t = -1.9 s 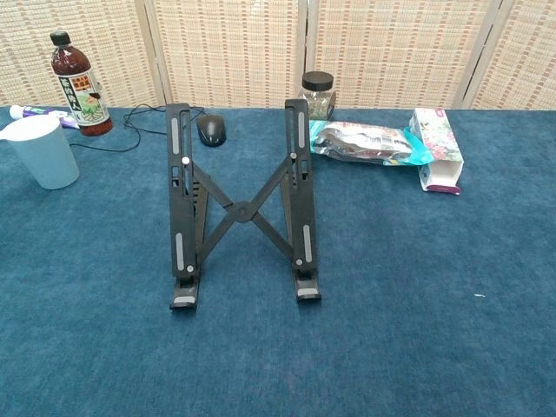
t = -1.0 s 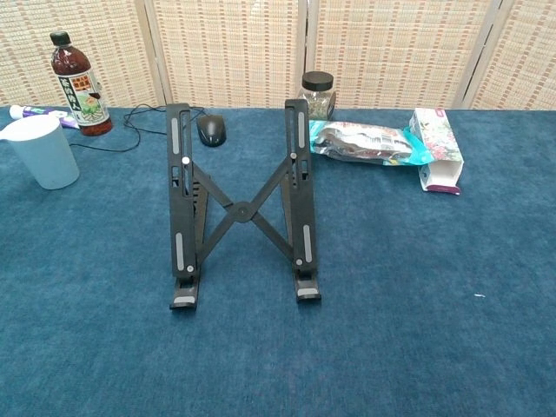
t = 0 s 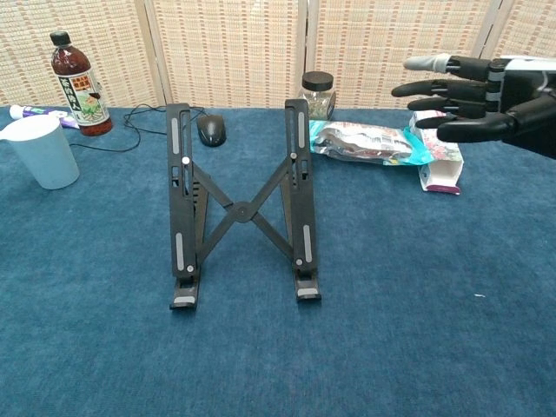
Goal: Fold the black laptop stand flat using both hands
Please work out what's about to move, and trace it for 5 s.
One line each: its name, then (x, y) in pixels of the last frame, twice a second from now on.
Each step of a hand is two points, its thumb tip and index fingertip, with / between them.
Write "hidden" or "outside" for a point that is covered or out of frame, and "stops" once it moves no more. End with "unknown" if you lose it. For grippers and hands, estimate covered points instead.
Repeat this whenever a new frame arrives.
black folding laptop stand: (242, 205) (242, 205) (242, 205) (235, 204) (227, 205) (230, 221) stops
right robot hand: (438, 133)/(404, 63) (358, 116)/(346, 78) (303, 107)/(307, 90) (264, 116)/(284, 96) (313, 129)/(278, 91) (420, 177)/(307, 108) (423, 176)/(312, 103) (359, 180)/(286, 123) (334, 195)/(270, 142) (334, 237)/(271, 182) (345, 223)/(278, 170)

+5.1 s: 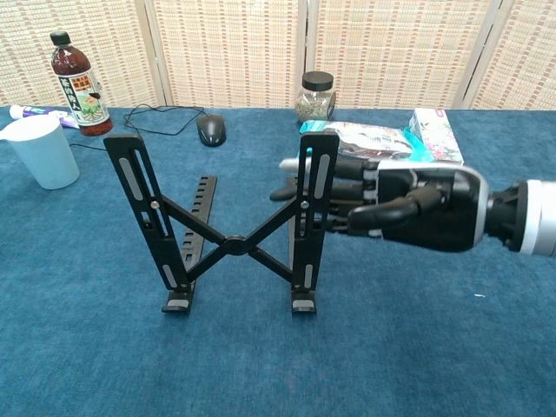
left robot hand: outside (0, 256)/(21, 178) (64, 290)/(116, 223) (103, 314)/(168, 246) (117, 328)/(182, 255) (121, 336)/(186, 263) (118, 305)/(175, 242) (65, 235)/(115, 166) (34, 215)/(81, 139) (16, 202)/(62, 123) (29, 195)/(77, 122)
right robot hand: (348, 218)/(280, 165) (463, 64)/(361, 17) (518, 46)/(398, 5) (550, 44)/(421, 2) (554, 50)/(429, 5) (554, 54)/(431, 7) (547, 68)/(433, 10) (466, 152)/(394, 56) (383, 157)/(335, 70) (320, 153)/(299, 70) (320, 154)/(297, 64)

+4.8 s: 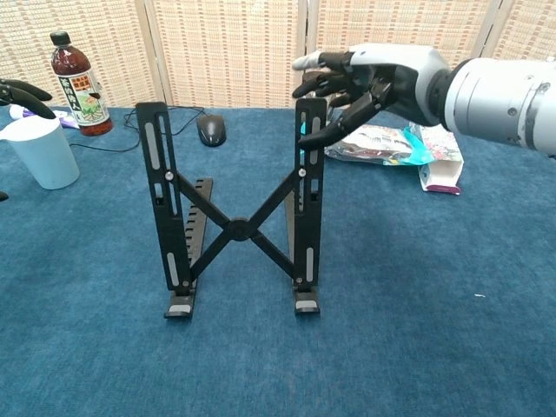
black folding laptop stand: (236, 210) (240, 229) (243, 243) (243, 243) (243, 243) (243, 243) (243, 243) (243, 243) (238, 242) (234, 237) (231, 229)
left robot hand: (8, 196)/(55, 117) (61, 194)/(112, 128) (113, 193)/(164, 138) (151, 199)/(197, 146) (169, 207)/(213, 157) (175, 212)/(217, 161) (180, 215)/(218, 163) (181, 216)/(217, 165) (182, 217)/(217, 167) (187, 219)/(224, 169) (192, 223)/(230, 171)
right robot hand: (299, 144)/(293, 65) (351, 168)/(304, 63) (390, 198)/(308, 77) (376, 245)/(285, 147) (357, 255)/(269, 176) (345, 262)/(258, 189) (331, 262)/(247, 189) (318, 259)/(238, 187) (306, 263)/(222, 195) (288, 259)/(205, 187) (272, 251)/(191, 176)

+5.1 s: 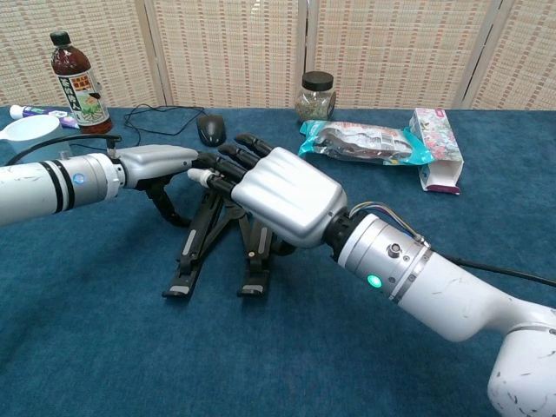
black folding laptop stand: (230, 228) (228, 224) (228, 232) (228, 235) (228, 235) (228, 235) (226, 234) (226, 234) (226, 234) (226, 233) (222, 235)
left robot hand: (193, 224)/(231, 171) (199, 228)/(237, 173) (182, 210)/(222, 155) (158, 192)/(197, 136) (136, 179)/(171, 123) (124, 176)/(157, 119) (118, 178)/(151, 120) stops
right robot hand: (268, 249)/(189, 174) (260, 246)/(178, 165) (262, 245)/(176, 157) (285, 255)/(183, 185) (297, 263)/(192, 216) (278, 259)/(179, 222) (256, 258)/(163, 224) (257, 263)/(168, 231) (255, 263)/(169, 231) (246, 258)/(182, 238) (237, 249)/(154, 211)

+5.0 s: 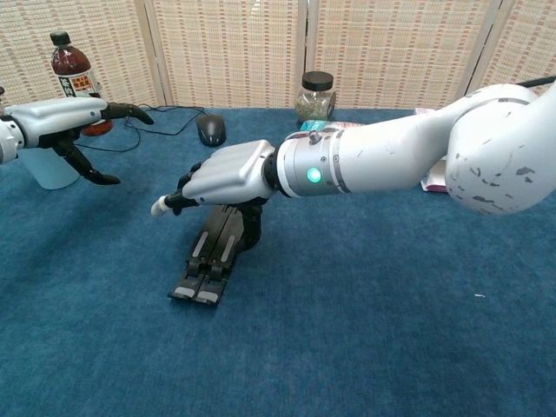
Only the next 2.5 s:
left robot hand: (120, 181)/(153, 123) (110, 178)/(144, 116) (71, 176)/(103, 108) outside outside outside
right robot hand: (237, 249)/(154, 211) (267, 208)/(190, 151) (402, 160)/(352, 76) (554, 169)/(533, 82) outside outside

